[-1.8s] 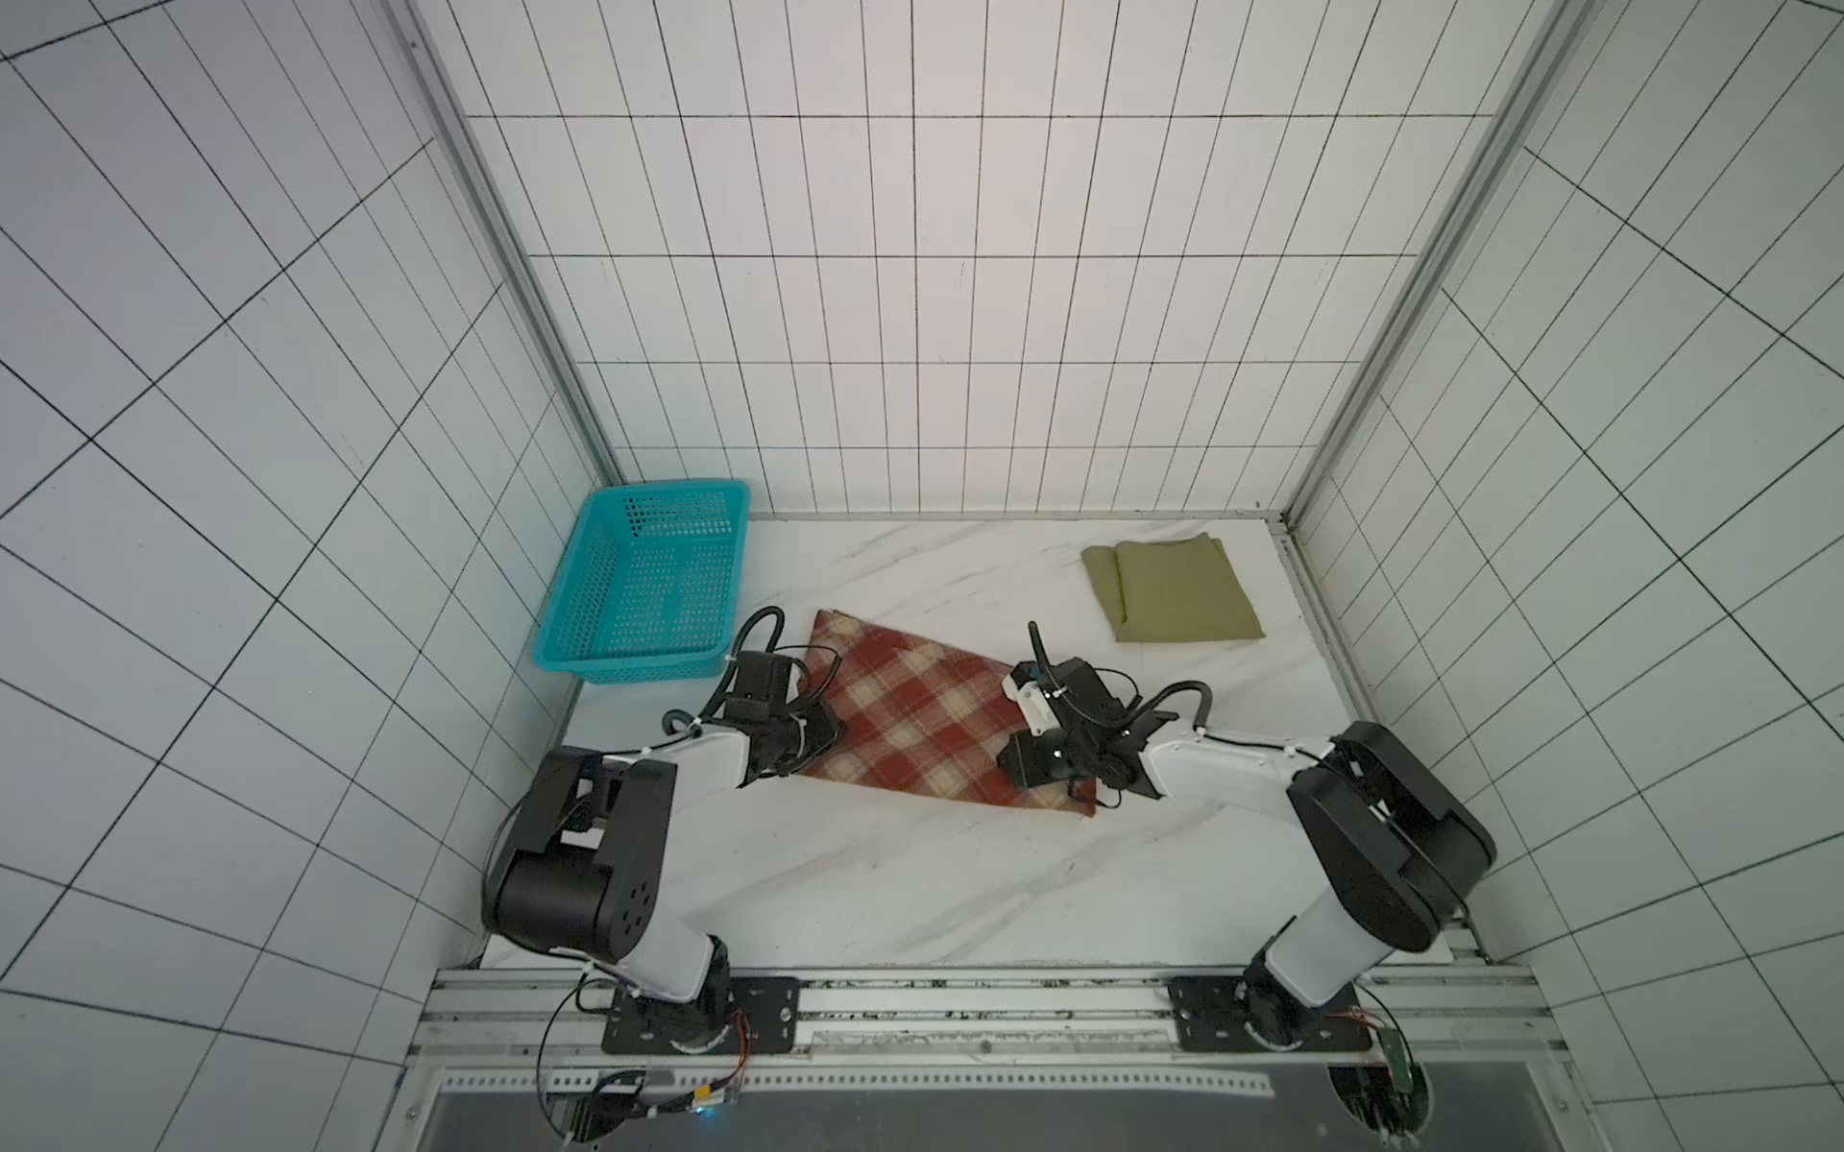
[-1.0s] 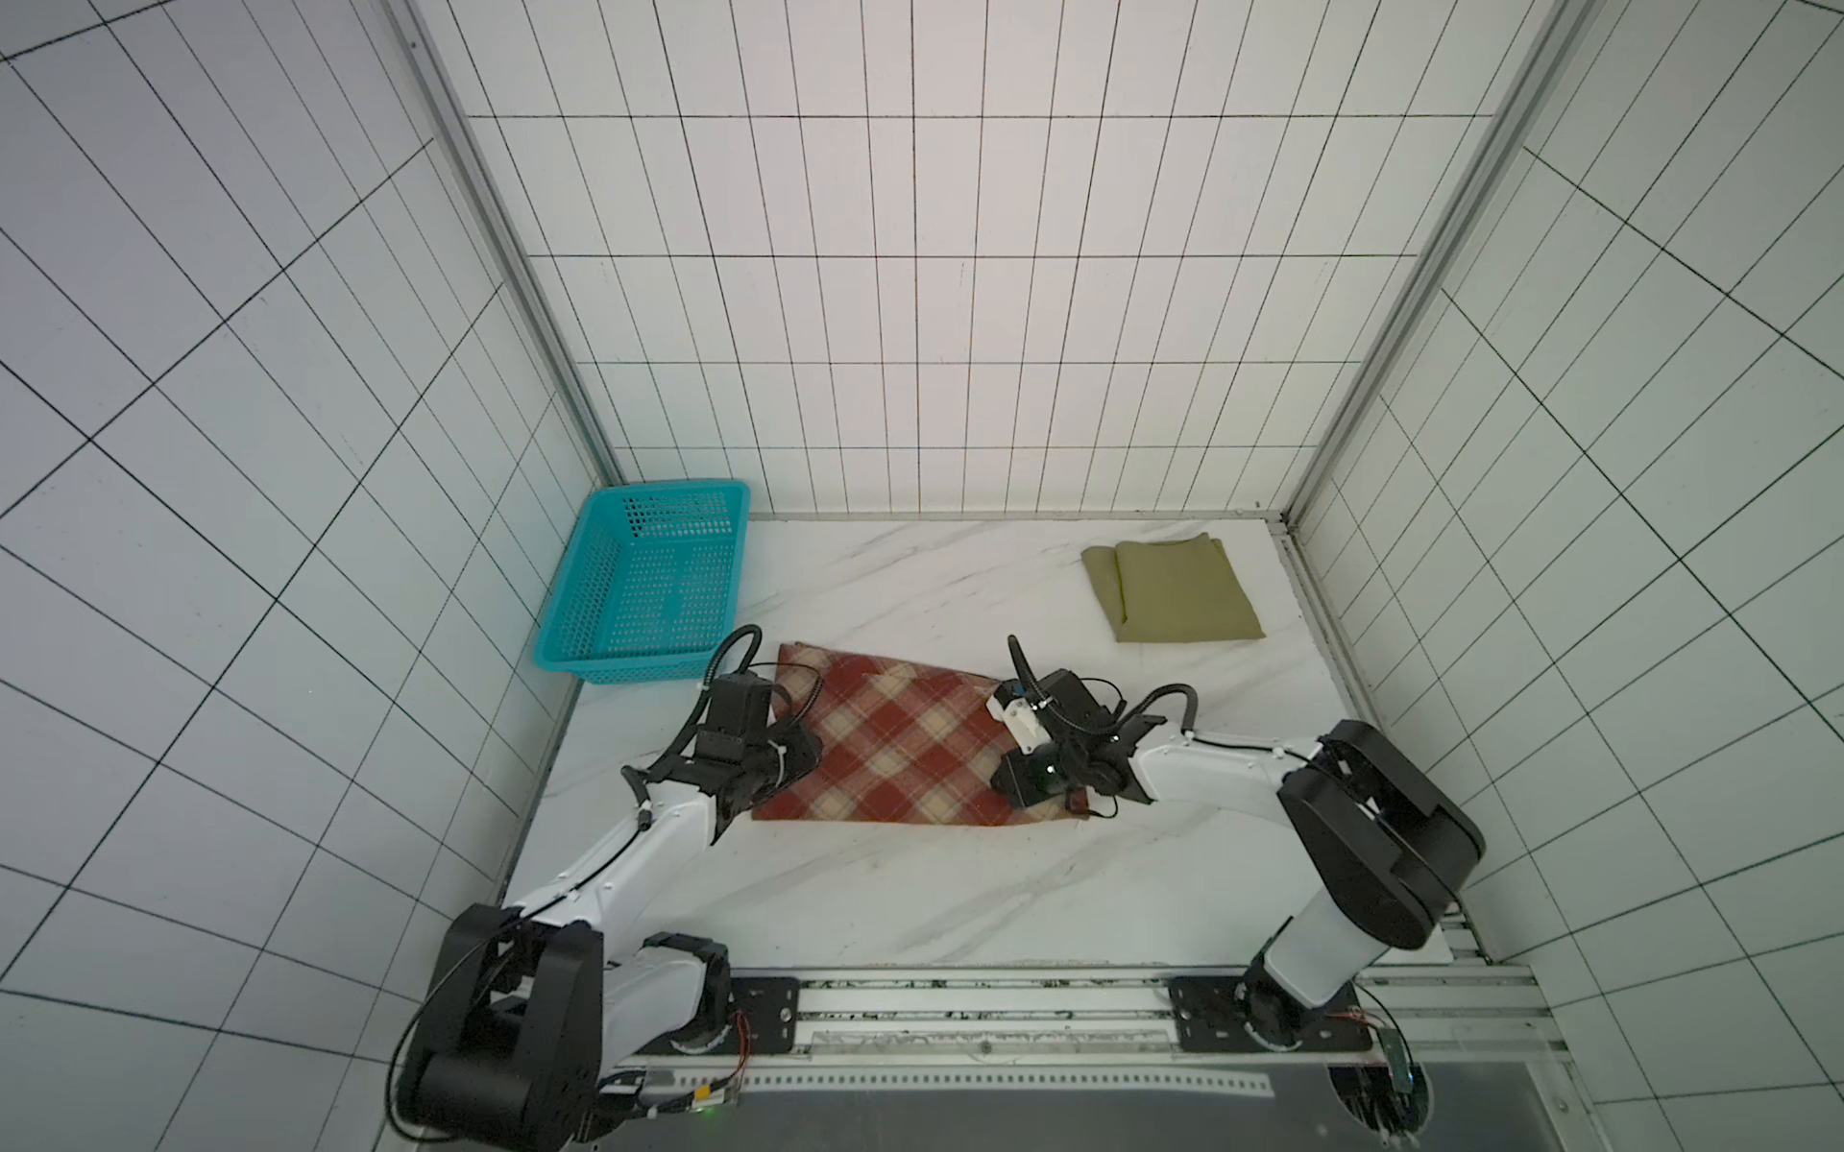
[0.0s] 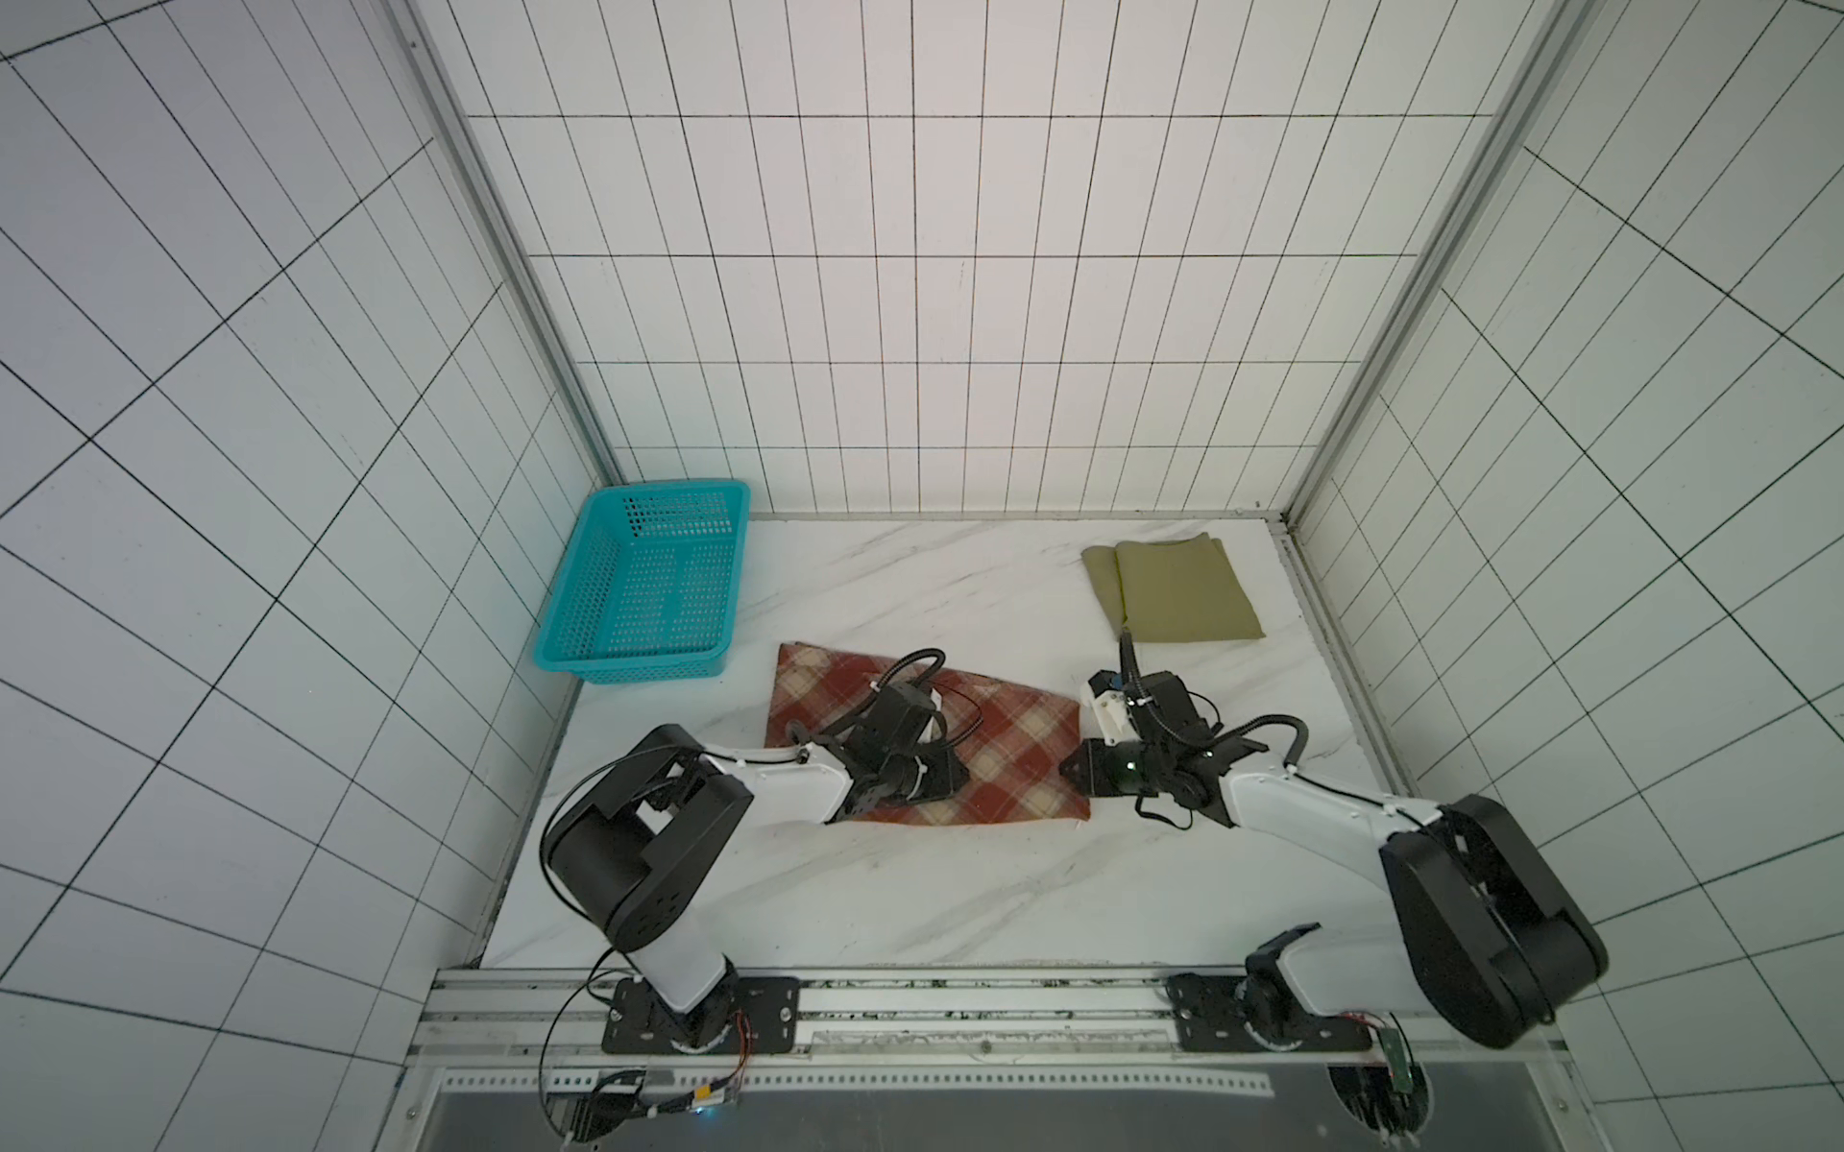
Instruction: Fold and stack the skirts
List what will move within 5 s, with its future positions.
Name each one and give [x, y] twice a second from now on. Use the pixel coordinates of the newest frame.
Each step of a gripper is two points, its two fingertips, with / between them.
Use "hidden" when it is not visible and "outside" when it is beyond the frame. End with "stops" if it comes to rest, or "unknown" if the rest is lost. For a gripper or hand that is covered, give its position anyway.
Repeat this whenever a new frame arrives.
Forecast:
red plaid skirt: [911, 743] [911, 743] [911, 743] [911, 743] [911, 743] [911, 743] [911, 743] [914, 741] [941, 735] [970, 732] [981, 732]
robot's left gripper: [958, 778]/[968, 776] [998, 751]/[1007, 751] [1016, 765]/[1025, 765] [1017, 764]/[1026, 764] [1017, 764]/[1026, 764] [1017, 764]/[1025, 764] [1018, 763]/[1026, 763] [1021, 762]/[1027, 762] [974, 716]/[980, 715] [958, 731]/[964, 731] [1016, 783]/[1019, 783]
robot's right gripper: [1059, 764]/[1059, 764] [1090, 729]/[1114, 734] [1077, 760]/[1098, 767] [1064, 757]/[1079, 764] [1056, 756]/[1071, 762] [1062, 752]/[1082, 758] [1040, 743]/[1059, 747] [1041, 758]/[1042, 758] [1065, 732]/[1068, 732] [1091, 721]/[1095, 721] [1100, 722]/[1103, 723]

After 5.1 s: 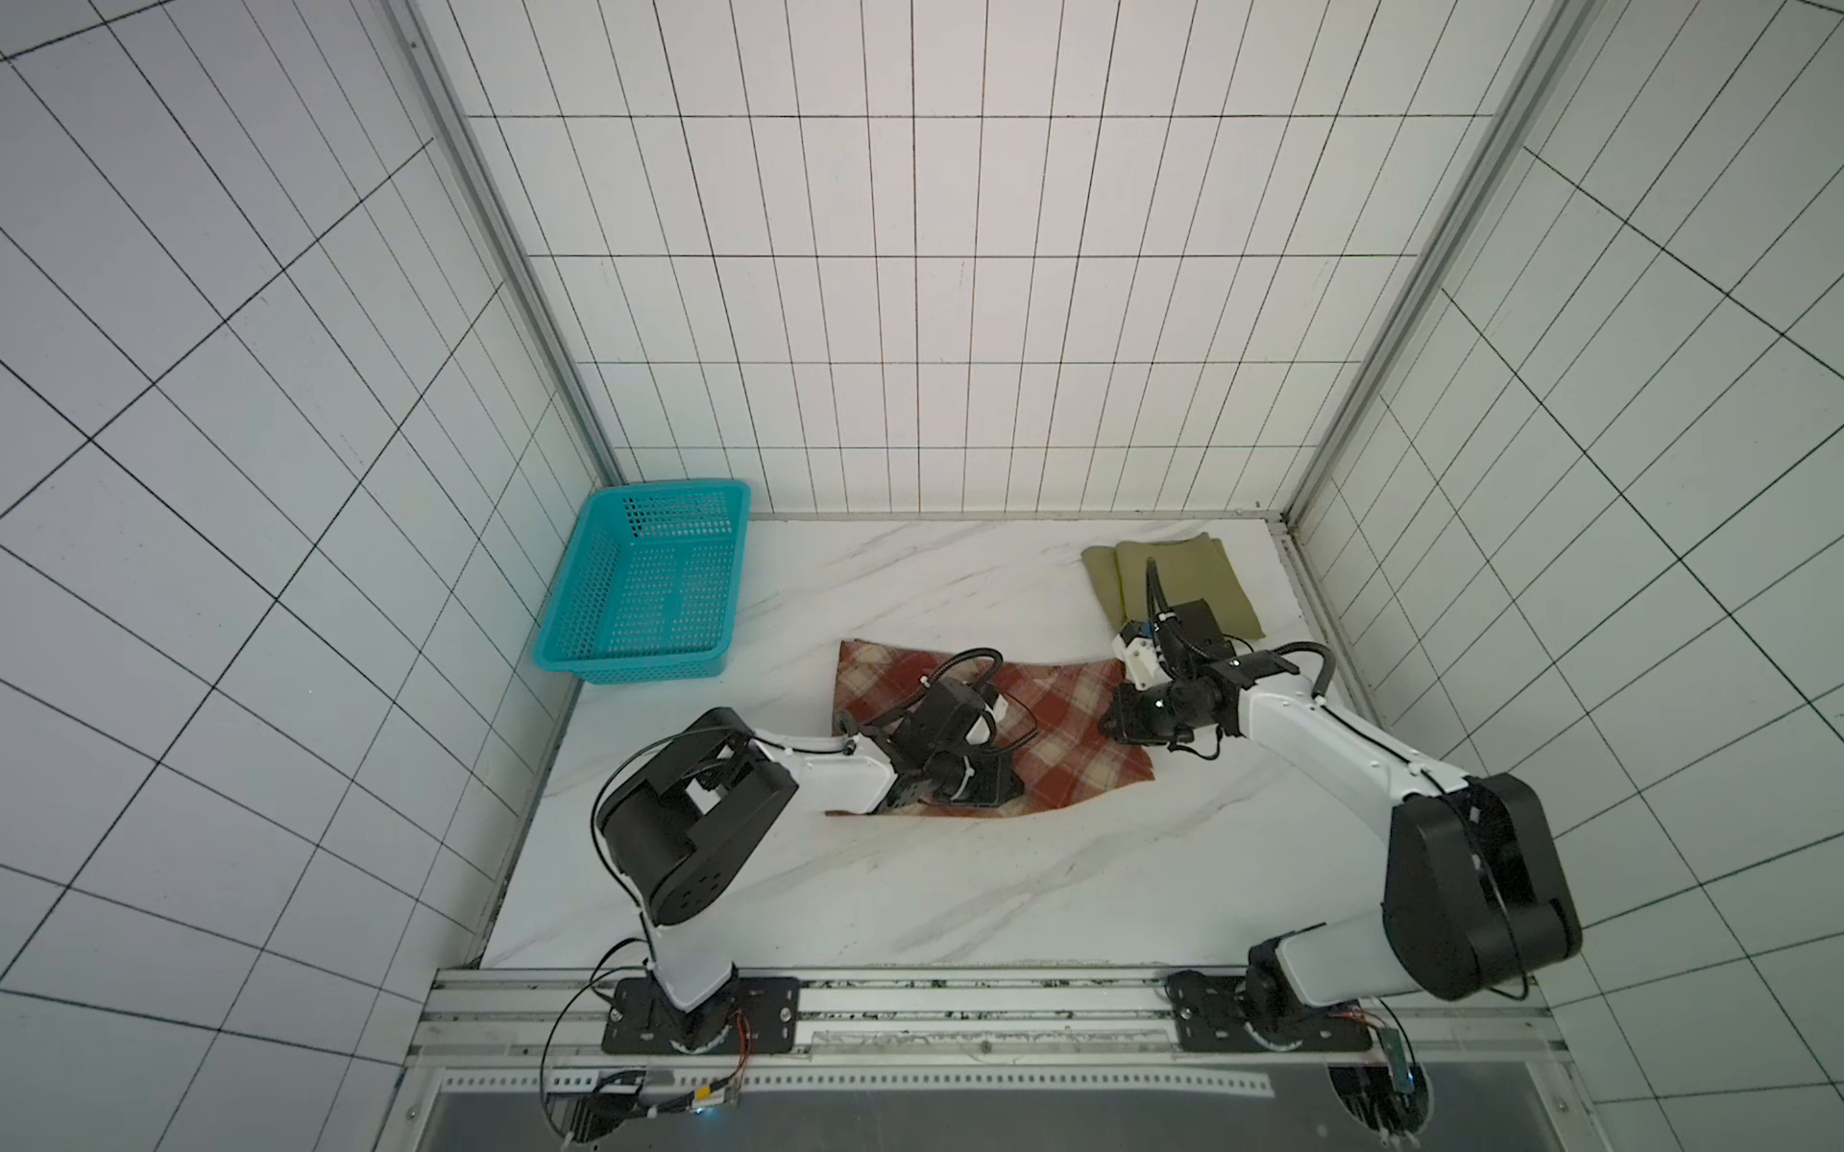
red plaid skirt: [982, 732] [998, 727] [1013, 722] [1029, 717] [1021, 744] [1008, 753] stops
robot's left gripper: [1021, 790]/[1024, 790] [1062, 795]/[1064, 795] [944, 714]/[945, 713] [943, 772]/[943, 772] [996, 806]/[996, 805] [1004, 806]/[1004, 806] [1000, 794]/[1000, 794] [967, 785]/[968, 785] [961, 790]/[962, 790] stops
robot's right gripper: [1102, 723]/[1105, 723] [1112, 700]/[1116, 700] [1124, 692]/[1128, 692] [1126, 676]/[1130, 675] [1080, 677]/[1084, 676] [1028, 694]/[1032, 693] [1012, 728]/[1015, 727] [1007, 728]/[1010, 727] [1014, 713]/[1017, 713] [996, 730]/[999, 729] [979, 747]/[982, 747]

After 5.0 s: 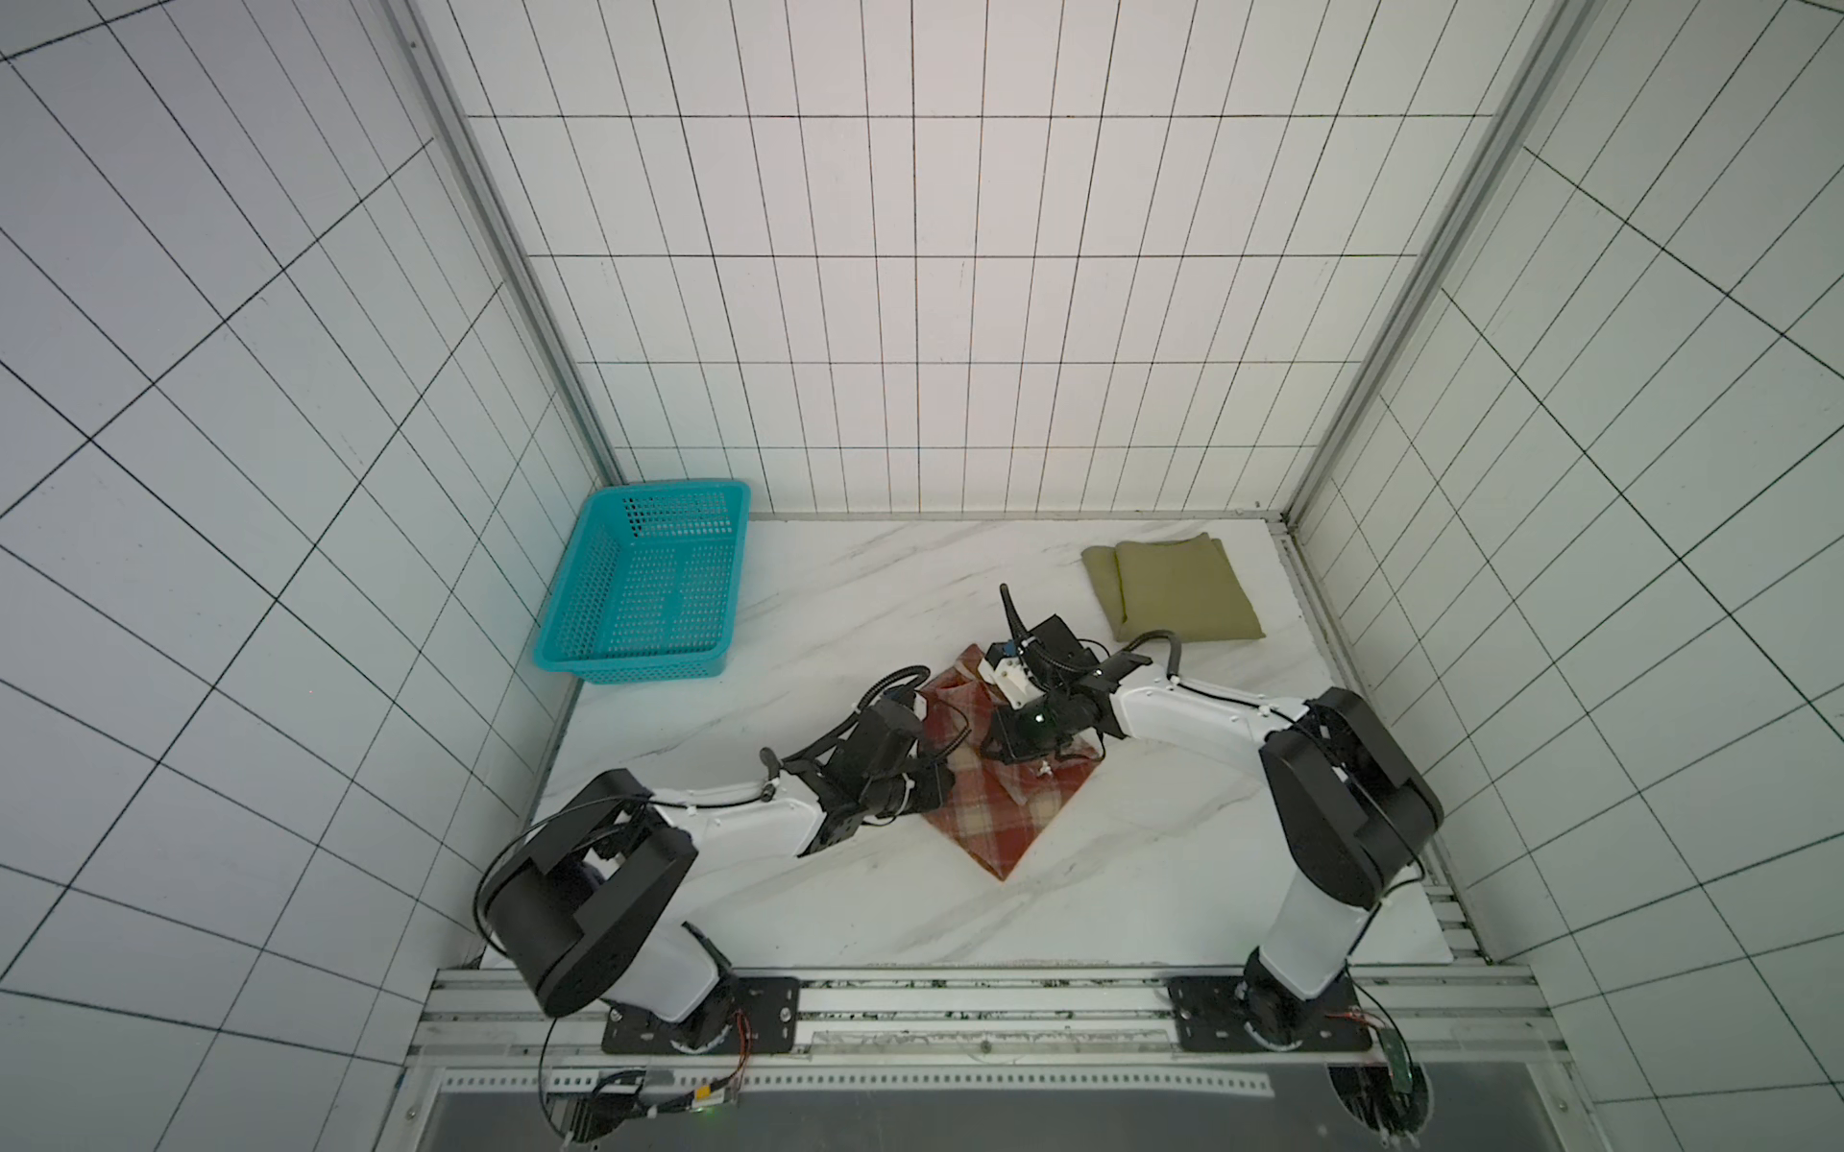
robot's left gripper: [953, 780]/[953, 780] [944, 795]/[944, 795] [945, 793]/[946, 793] [946, 793]/[946, 793] [946, 793]/[946, 793] [942, 795]/[943, 795] [941, 767]/[942, 767] [894, 740]/[894, 740] stops
robot's right gripper: [979, 748]/[982, 747] [981, 747]/[985, 746] [983, 753]/[986, 753] [977, 766]/[980, 765] [967, 762]/[970, 761] [960, 768]/[963, 767] [952, 760]/[954, 759] [945, 755]/[950, 753] [929, 760]/[954, 754] stops

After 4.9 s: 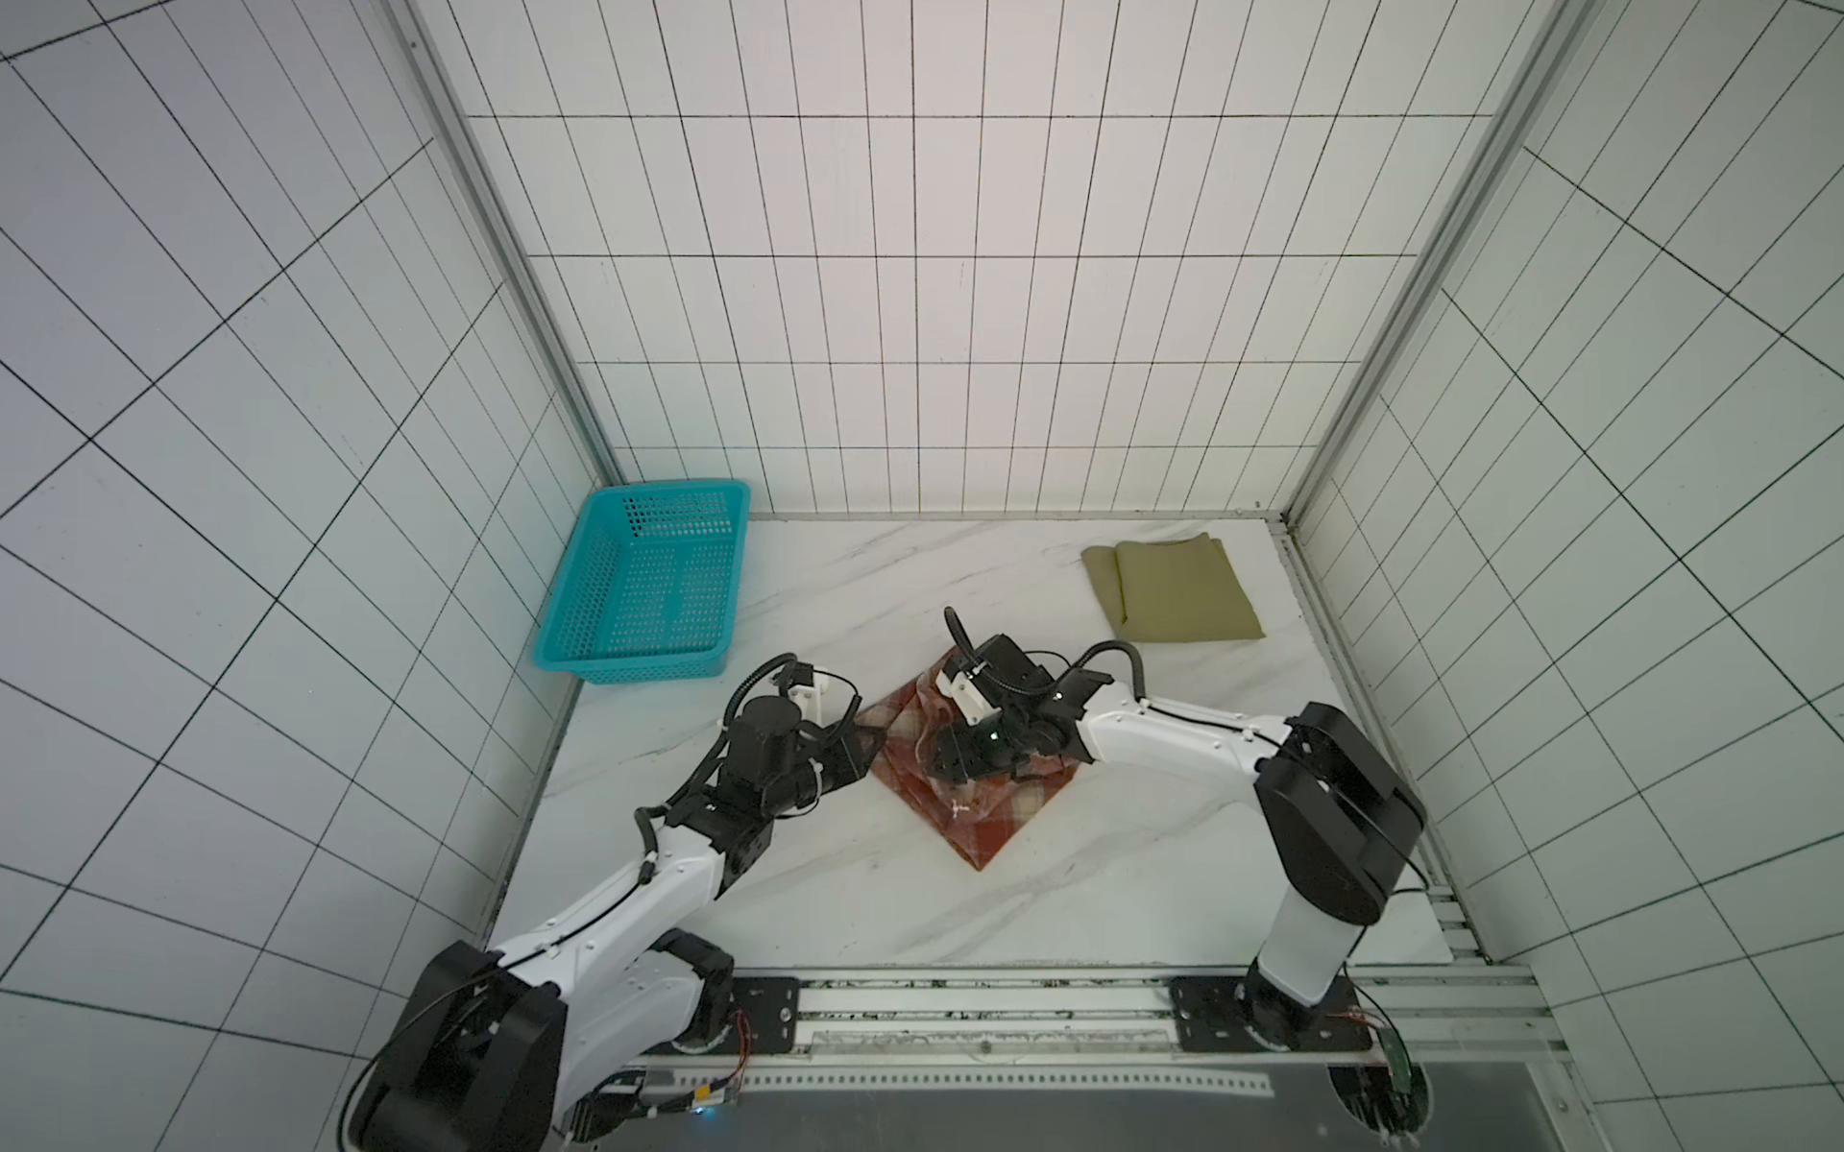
robot's left gripper: [884, 733]/[884, 733] [892, 743]/[892, 743] [931, 721]/[931, 720] [915, 728]/[915, 728] [913, 724]/[914, 724] [918, 726]/[919, 726] [946, 683]/[946, 683] [942, 642]/[942, 642] [901, 788]/[902, 787] [906, 781]/[906, 781] [905, 720]/[906, 719]
robot's right gripper: [922, 767]/[951, 760] [930, 744]/[940, 741] [937, 755]/[937, 755] [933, 797]/[933, 797] [950, 752]/[950, 752] [1019, 737]/[1019, 737] [977, 805]/[977, 805] [986, 736]/[986, 736] [995, 711]/[995, 711] [1007, 727]/[1007, 727] [981, 796]/[981, 796]

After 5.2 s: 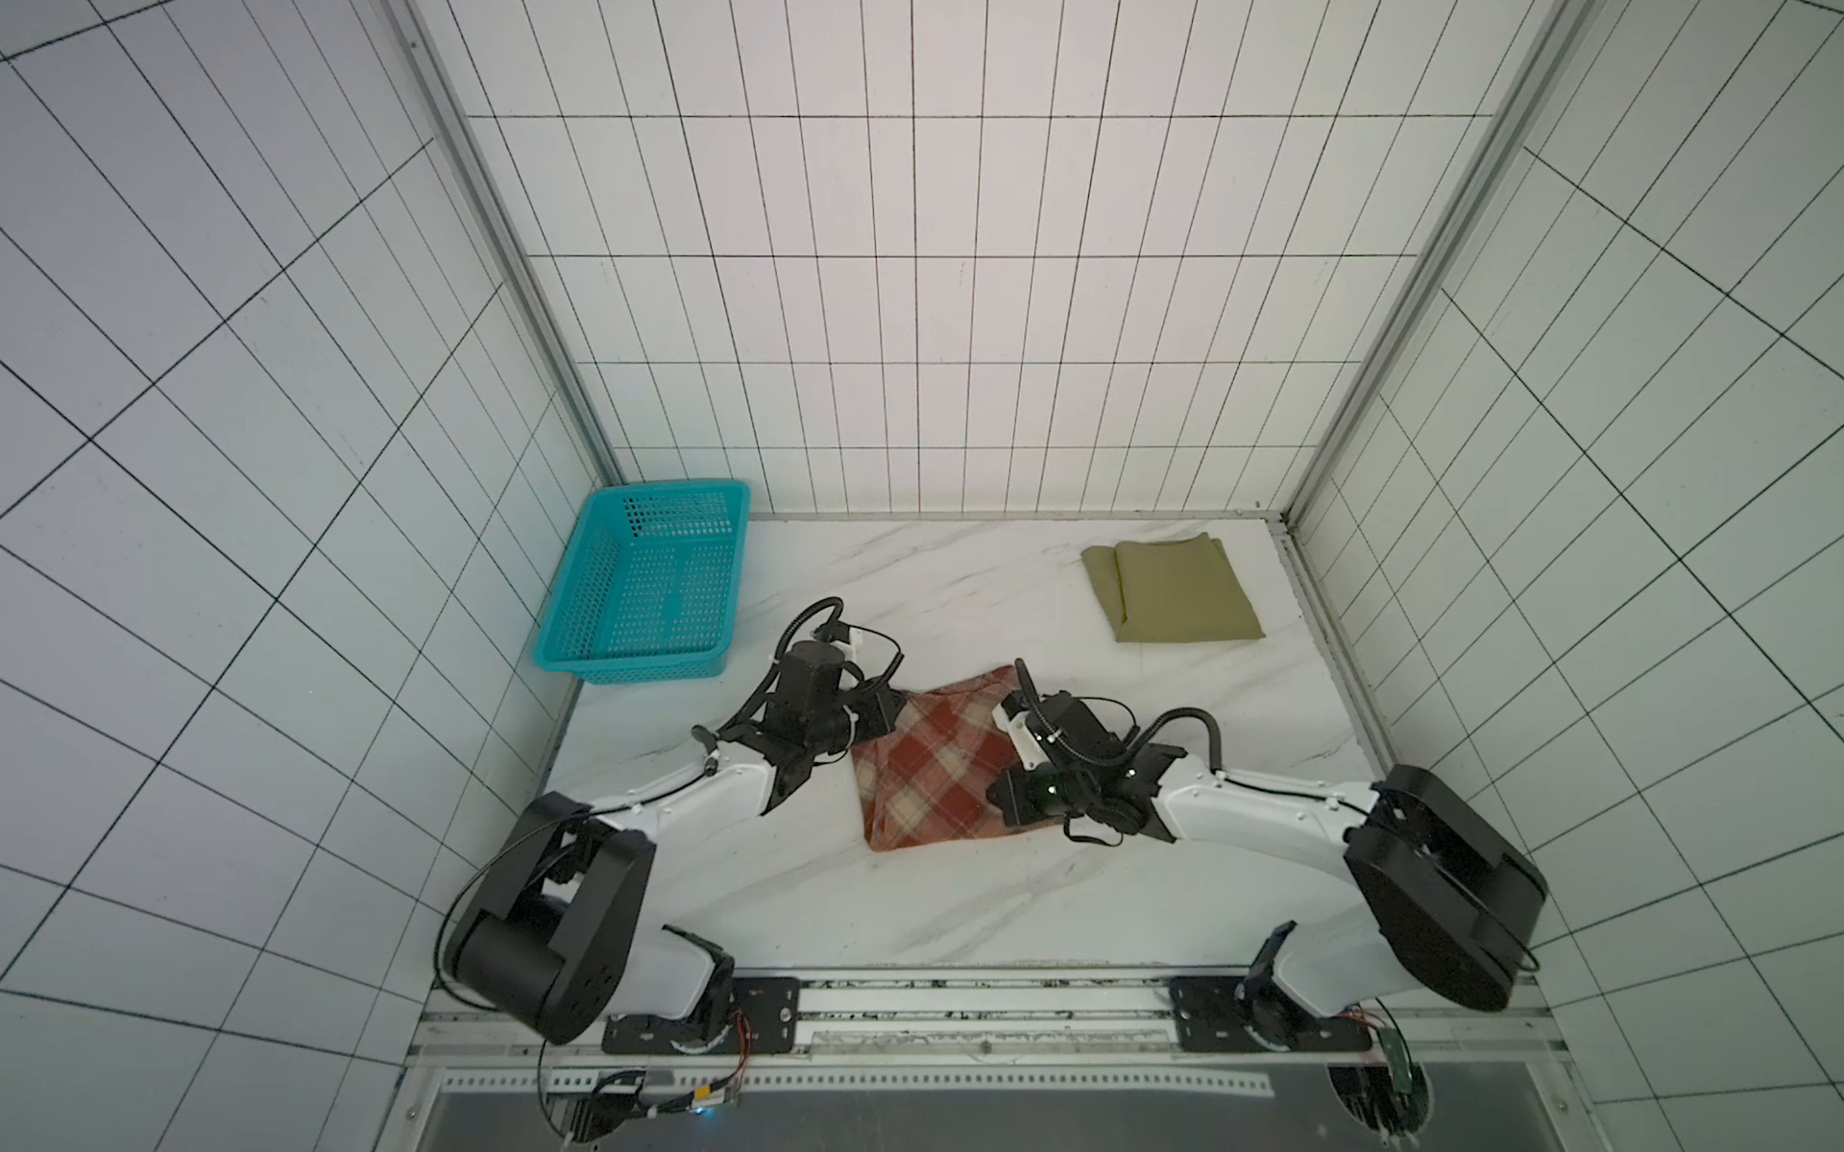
red plaid skirt: [954, 760] [962, 760] [957, 763] [939, 769] [939, 769] [939, 769] [939, 769] [939, 769] [939, 769] [942, 766] [982, 716]
robot's left gripper: [904, 699]/[905, 699] [926, 753]/[928, 752] [911, 765]/[913, 764] [921, 755]/[922, 755] [972, 784]/[972, 784] [981, 778]/[981, 778] [985, 775]/[985, 775] [993, 775]/[993, 775] [994, 776]/[994, 776] [988, 761]/[989, 761] [910, 699]/[911, 699]
robot's right gripper: [985, 790]/[985, 790] [1027, 731]/[1043, 730] [1009, 770]/[1016, 770] [1001, 761]/[1026, 759] [1015, 773]/[1043, 773] [1000, 767]/[1024, 766] [1000, 772]/[1024, 771] [995, 772]/[1015, 771] [997, 772]/[1010, 772] [1008, 769]/[1009, 769] [1038, 713]/[1039, 713]

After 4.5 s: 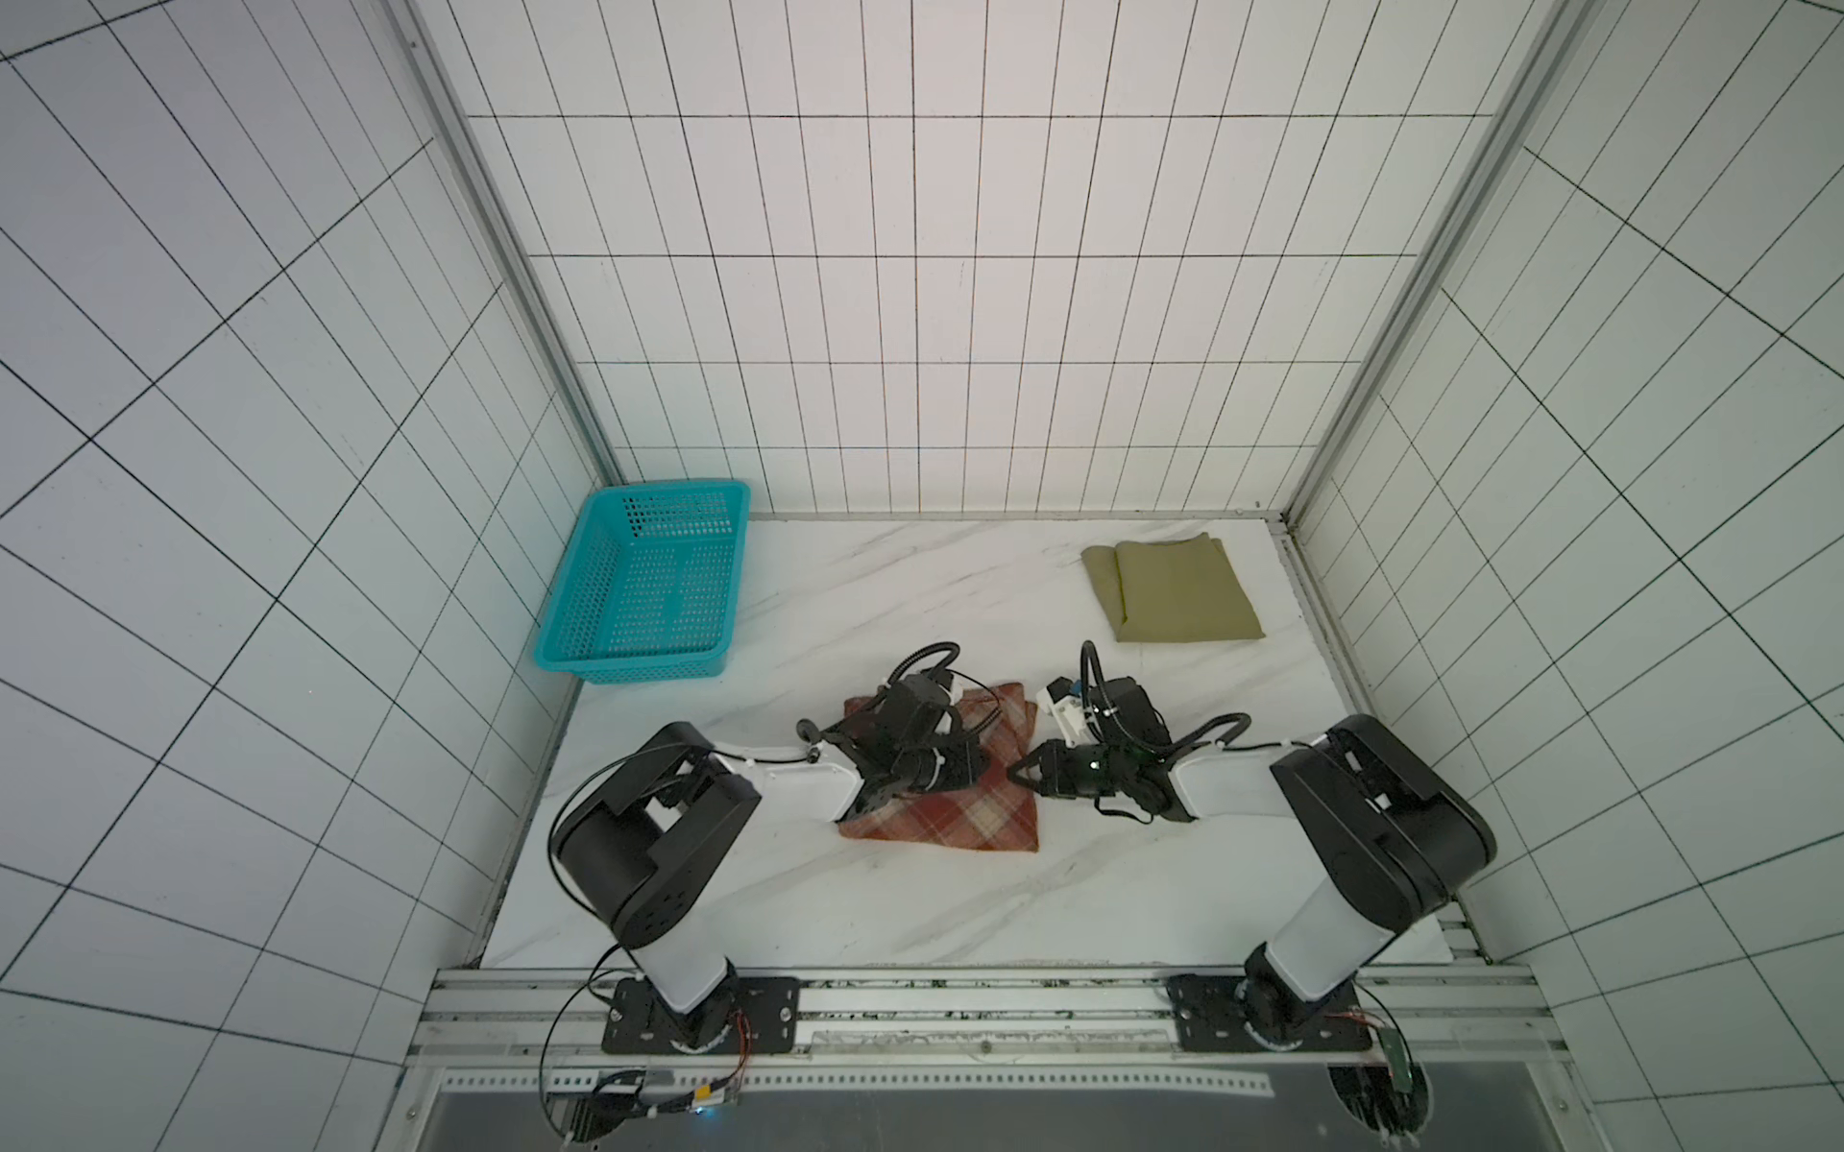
red plaid skirt: [942, 766] [982, 716] [1025, 661] [1077, 612] [1123, 586] [1148, 580] [1155, 583] [1158, 582] [1172, 580] [1190, 579] [1195, 581]
olive green folded skirt: [1173, 590] [1173, 590] [1173, 590] [1173, 590] [1173, 590] [1173, 590] [1177, 590] [1181, 590] [1194, 593] [1210, 596] [1215, 591]
robot's left gripper: [988, 761]/[989, 761] [910, 699]/[911, 699] [906, 710]/[906, 710] [911, 706]/[912, 706] [919, 691]/[919, 691] [928, 685]/[929, 685] [936, 680]/[936, 680] [940, 679]/[940, 679] stops
robot's right gripper: [1008, 769]/[1009, 769] [1038, 713]/[1039, 713] [1076, 640]/[1077, 640] [1122, 581]/[1123, 581] [1177, 551]/[1178, 551] [1196, 547]/[1197, 548] [1211, 561]/[1212, 562] [1214, 555]/[1215, 556] [1229, 544]/[1229, 545] [1250, 555]/[1251, 555] [1262, 573]/[1263, 574]

